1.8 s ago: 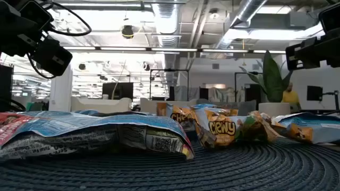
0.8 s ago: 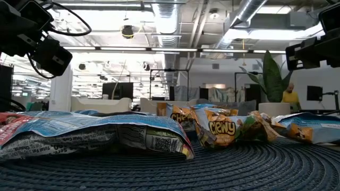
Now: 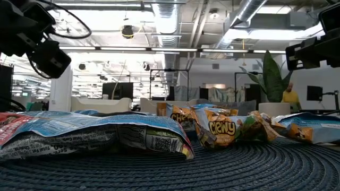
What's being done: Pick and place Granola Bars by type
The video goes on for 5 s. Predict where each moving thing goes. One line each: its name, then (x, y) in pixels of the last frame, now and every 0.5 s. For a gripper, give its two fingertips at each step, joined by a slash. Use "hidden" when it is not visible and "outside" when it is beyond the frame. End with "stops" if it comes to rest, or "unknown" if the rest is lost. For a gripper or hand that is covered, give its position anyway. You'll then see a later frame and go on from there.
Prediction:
blue-wrapped granola bar: (85, 116) (85, 116) (85, 116) (85, 116) (85, 116) (85, 116) (85, 116) (85, 116) (85, 116) (85, 116) (88, 109)
robot's left gripper: (56, 45)/(37, 27) (85, 46)/(83, 29) (95, 22)/(93, 6) (109, 23)/(111, 8) (112, 23)/(114, 8) (111, 25)/(113, 10) (111, 26)/(113, 11) (107, 37)/(110, 22) (77, 75)/(74, 68) (66, 117)/(56, 118) (72, 123)/(65, 125)
robot's right gripper: (316, 51)/(298, 55) (316, 51)/(298, 55) (311, 47)/(295, 51) outside outside outside outside (261, 8)/(259, 19) (243, 32)/(243, 42) (233, 19)/(234, 30) (232, 16)/(233, 27)

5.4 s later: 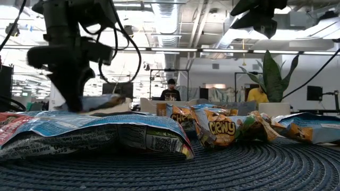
blue-wrapped granola bar: (91, 103) (110, 67) (99, 71) hidden hidden hidden hidden hidden hidden hidden hidden
purple and green granola bar: (135, 120) (135, 120) (135, 120) (135, 120) (135, 120) (135, 120) (135, 120) (135, 120) (135, 120) (135, 120) (138, 113)
orange Chewy granola bar: (195, 117) (195, 117) (195, 117) (195, 117) (195, 117) (195, 117) (195, 117) (195, 117) (195, 117) (195, 117) (202, 114)
robot's left gripper: (79, 110)/(77, 110) (104, 73)/(107, 73) (94, 77)/(97, 77) (100, 83)/(104, 83) (110, 81)/(115, 78) (122, 44)/(120, 32) (103, 44)/(97, 31) (96, 96)/(88, 88) (102, 117)/(93, 112) (109, 118)/(95, 107) (124, 133)/(112, 130)
robot's right gripper: (232, 16)/(233, 27) (227, 13)/(228, 24) (222, 20)/(225, 30) (222, 20)/(225, 30) (223, 20)/(225, 30) (225, 24)/(227, 33) (249, 29)/(244, 41) (252, 23)/(246, 36) stops

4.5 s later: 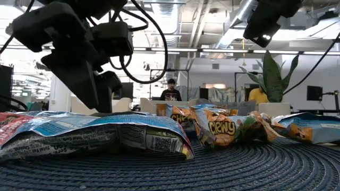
purple and green granola bar: (135, 120) (138, 113) (141, 107) (144, 100) (122, 47) (110, 57) (105, 78) (105, 88) hidden hidden hidden
orange Chewy granola bar: (195, 117) (202, 114) (208, 110) (214, 107) (205, 111) stops
robot's left gripper: (109, 118)/(95, 107) (124, 133)/(112, 130) (123, 125)/(121, 124) (139, 100)/(139, 100) (120, 40)/(120, 40) (95, 59)/(95, 59) (105, 80)/(105, 80) (101, 87)/(102, 87) (110, 86)/(116, 85) (141, 62)/(142, 57) (161, 66)/(165, 59)
robot's right gripper: (252, 23)/(246, 36) (252, 24)/(246, 37) (252, 24)/(246, 37) (252, 24)/(246, 37) (250, 24)/(244, 37) (227, 24)/(225, 35) (205, 34)/(207, 40) (201, 34)/(203, 39) (201, 34)/(203, 39) (205, 37)/(207, 43) (221, 40)/(220, 46)

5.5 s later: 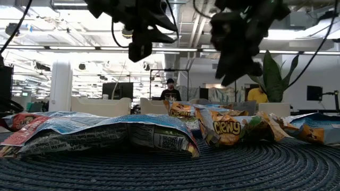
robot's left gripper: (174, 40)/(175, 30) (159, 27)/(160, 18) (155, 28)/(156, 18) (155, 27)/(156, 18) (155, 28)/(156, 18) (154, 28)/(155, 18) (154, 28)/(155, 18) (157, 36)/(159, 28) (158, 35)/(160, 27) (157, 33)/(159, 25) (158, 32)/(160, 23)
robot's right gripper: (217, 79)/(222, 86) (203, 103)/(211, 110) (194, 103)/(207, 112) (193, 120)/(204, 126) (205, 121)/(206, 122) (212, 124)/(212, 124) (203, 102)/(203, 102) (199, 81)/(199, 81) (206, 86)/(207, 87) (221, 98)/(231, 101) (227, 126)/(236, 125)

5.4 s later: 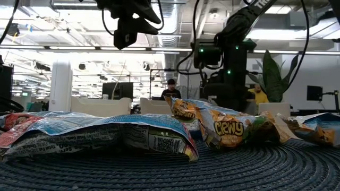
blue and purple granola bar: (215, 105) (198, 96) (183, 84) (174, 66) (166, 57) (163, 55) (161, 55) (158, 57) (133, 72) (109, 74) (96, 93)
robot's left gripper: (158, 32)/(160, 24) (158, 36)/(161, 28) (152, 54)/(157, 48) (151, 61)/(161, 49) (152, 60)/(162, 48) (153, 59)/(162, 48) (157, 54)/(161, 49) (155, 56)/(157, 54) (130, 71)/(132, 70) (103, 68)/(105, 67) (98, 69)/(105, 69)
robot's right gripper: (226, 128)/(234, 127) (212, 116)/(214, 117) (179, 78)/(181, 80) (170, 63)/(172, 65) (164, 59)/(166, 61) (161, 56)/(162, 58) (159, 53)/(161, 55) (158, 51)/(161, 55) (176, 63)/(184, 72) (181, 65)/(188, 73) (181, 65)/(188, 73)

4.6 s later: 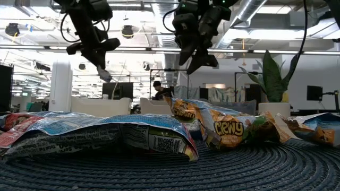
blue and purple granola bar: (105, 74) (94, 98) (90, 99) (87, 100) stops
blue and orange granola bar: (320, 129) (320, 129) (320, 129) (320, 129) (320, 129) (320, 129) (320, 129) (319, 129) (317, 128) (264, 91) (211, 55)
robot's left gripper: (101, 68)/(104, 68) (99, 69)/(106, 69) (116, 66)/(121, 62) (131, 38)/(132, 27) outside (143, 0)/outside (143, 1)/outside (140, 4)/outside (140, 4)/outside (141, 3)/outside (143, 5)/outside
robot's right gripper: (181, 65)/(188, 73) (181, 65)/(188, 73) (193, 65)/(196, 72) (223, 47)/(221, 55) (266, 23)/(260, 33) (329, 32)/(311, 44) outside outside/(331, 130) outside/(335, 143) (256, 67)/(255, 70) (211, 60)/(212, 61)

